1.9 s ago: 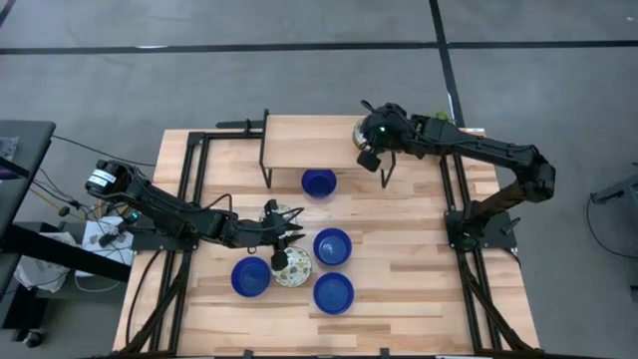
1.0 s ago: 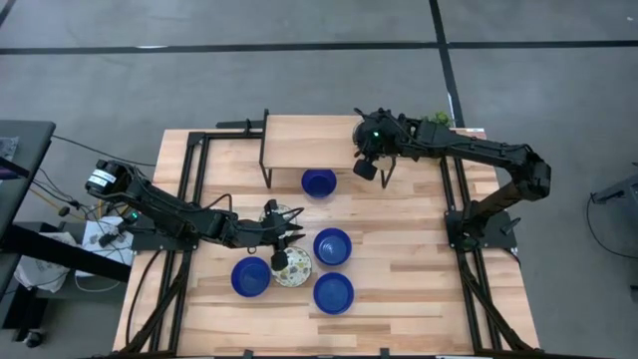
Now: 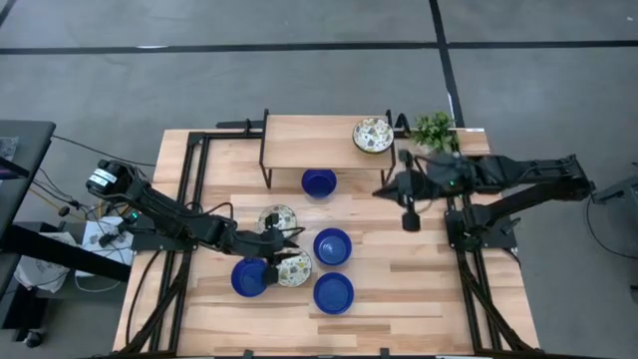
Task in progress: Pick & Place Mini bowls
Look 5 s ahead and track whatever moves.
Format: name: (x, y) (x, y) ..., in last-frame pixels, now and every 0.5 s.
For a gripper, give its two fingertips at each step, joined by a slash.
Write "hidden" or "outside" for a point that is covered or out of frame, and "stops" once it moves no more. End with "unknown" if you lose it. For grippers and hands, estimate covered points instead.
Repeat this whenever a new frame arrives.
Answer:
floral patterned bowl: (278, 221) (278, 221) (278, 221) (278, 221) (278, 222) (278, 222) (278, 220) (274, 214) (280, 212) (287, 215) (298, 224)
robot's left gripper: (300, 248)/(300, 254) (285, 247)/(285, 252) (281, 249)/(281, 251) (274, 239)/(274, 243) (272, 235)/(271, 243) (270, 234)/(269, 241) (271, 232)/(270, 238) (271, 231)/(271, 231) (277, 229)/(277, 230) (287, 232)/(287, 233) (294, 243)/(293, 244)
robot's right gripper: (372, 195)/(372, 195) (375, 237)/(375, 237) (376, 255)/(376, 255) (377, 257)/(377, 257) (377, 257)/(377, 257) (377, 257)/(377, 257) (377, 257)/(377, 257) (377, 257)/(377, 257) (377, 257)/(377, 257) (377, 257)/(377, 257) (373, 250)/(373, 250)

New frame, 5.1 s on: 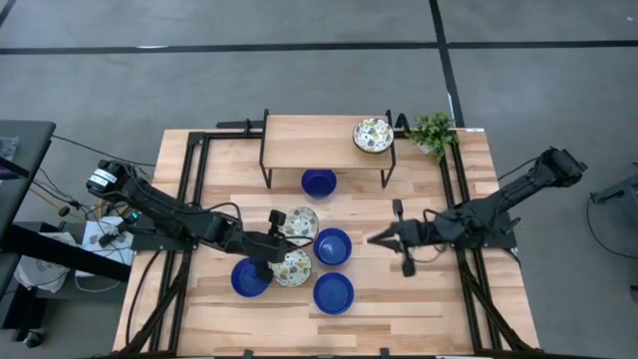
floral patterned bowl: (300, 226) (324, 234) (337, 235) (335, 251) (333, 262) (332, 263) (332, 263) (333, 263) (335, 264) (336, 257) (340, 238)
robot's left gripper: (298, 246)/(298, 246) (321, 252)/(321, 252) (334, 254)/(334, 255) (329, 274)/(329, 275) (325, 280)/(324, 281) (325, 280)/(324, 281) (325, 279)/(325, 280) (324, 279)/(323, 280) (327, 275)/(326, 277) (331, 268)/(327, 276) (319, 239)/(315, 253)
robot's right gripper: (367, 242)/(367, 242) (352, 225)/(352, 225) (346, 222)/(346, 222) (354, 241)/(354, 241) (352, 259)/(351, 256) (353, 266)/(349, 259) (354, 267)/(350, 260) (350, 271)/(346, 265) (349, 273)/(347, 271) (348, 272)/(347, 272) (352, 259)/(352, 259)

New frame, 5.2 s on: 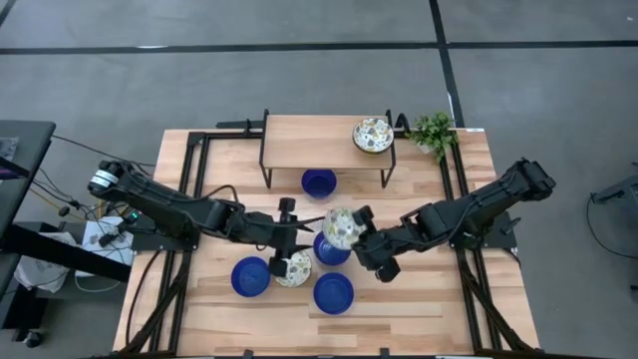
floral patterned bowl: (343, 228) (351, 171) (363, 144) (373, 129) stops
robot's right gripper: (352, 246)/(352, 246) (353, 192)/(353, 192) (367, 147)/(367, 147) (369, 146)/(369, 146) (371, 148)/(371, 148) (370, 146)/(370, 146) (367, 148)/(368, 146) (366, 150)/(367, 145) (366, 150)/(368, 145) (374, 145)/(376, 141) (376, 159)/(377, 154)

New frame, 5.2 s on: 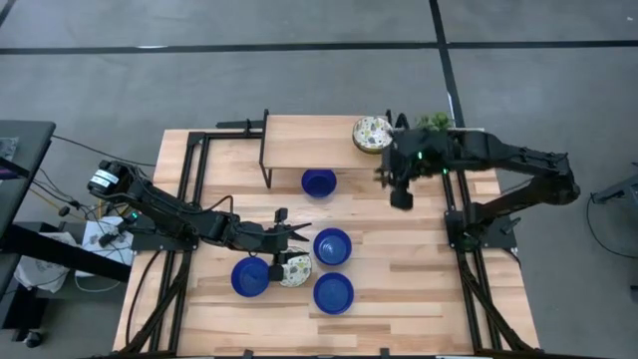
floral patterned bowl: (291, 266) (291, 266) (291, 266) (291, 266) (289, 268) (291, 267) (296, 263) (307, 252) (315, 245) stops
robot's left gripper: (310, 242)/(309, 252) (303, 243)/(302, 254) (294, 241)/(295, 250) (287, 242)/(288, 251) (287, 246)/(288, 252) (290, 250)/(290, 251) (297, 243)/(297, 244) (306, 229)/(306, 230) (311, 226)/(311, 226) stops
robot's right gripper: (374, 179)/(374, 174) (363, 234)/(362, 230) (364, 243)/(364, 238) (364, 244)/(364, 239) (364, 244)/(364, 239) (364, 244)/(364, 239) (364, 244)/(364, 239) (364, 248)/(364, 244) (354, 251)/(354, 247) (342, 256)/(341, 252) (336, 258)/(333, 256)

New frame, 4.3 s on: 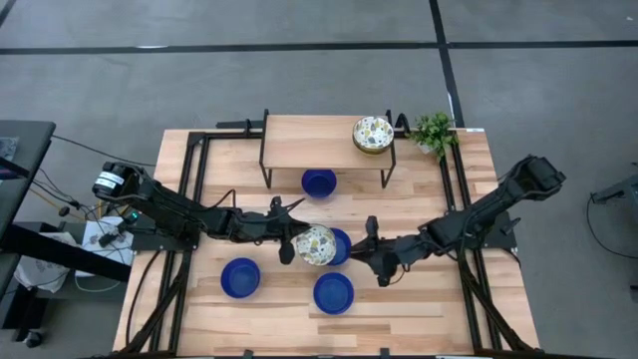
floral patterned bowl: (316, 245) (316, 245) (316, 245) (316, 244) (315, 244) (317, 244) (330, 242) (347, 230) (358, 184) (369, 128) (373, 128)
robot's left gripper: (311, 226)/(311, 226) (311, 226)/(311, 226) (311, 226)/(311, 227) (311, 226)/(311, 226) (313, 227)/(313, 228) (312, 228)/(313, 230) (312, 228)/(313, 237) stops
robot's right gripper: (348, 255)/(347, 251) (340, 256)/(337, 253) (336, 258)/(333, 256) (334, 251)/(331, 249) (332, 249)/(332, 249) (335, 252)/(335, 252) (345, 252)/(345, 252) (361, 248)/(361, 248) (368, 203)/(368, 203) (370, 142)/(370, 142) (371, 141)/(371, 141)

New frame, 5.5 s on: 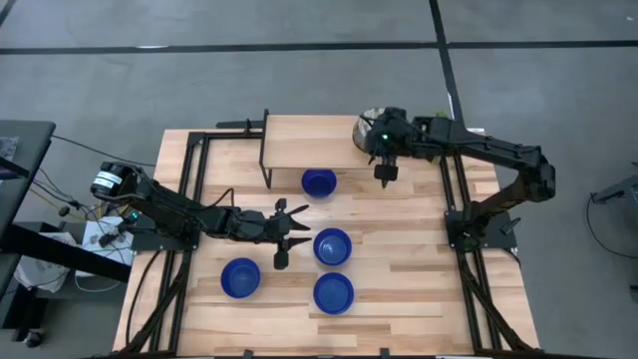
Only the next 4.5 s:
robot's left gripper: (311, 231)/(312, 239) (311, 231)/(312, 239) (311, 231)/(312, 239) (311, 231)/(312, 239) (310, 232)/(311, 240) (309, 232)/(309, 240) (303, 237)/(303, 245) (313, 260)/(311, 267) (319, 259)/(316, 266) (323, 256)/(320, 263)
robot's right gripper: (375, 143)/(375, 143) (375, 142)/(375, 141) (374, 143)/(375, 139) (373, 145)/(375, 137) (373, 149)/(376, 137) (394, 166)/(396, 155) (369, 228)/(368, 220) (361, 246)/(359, 238) stops

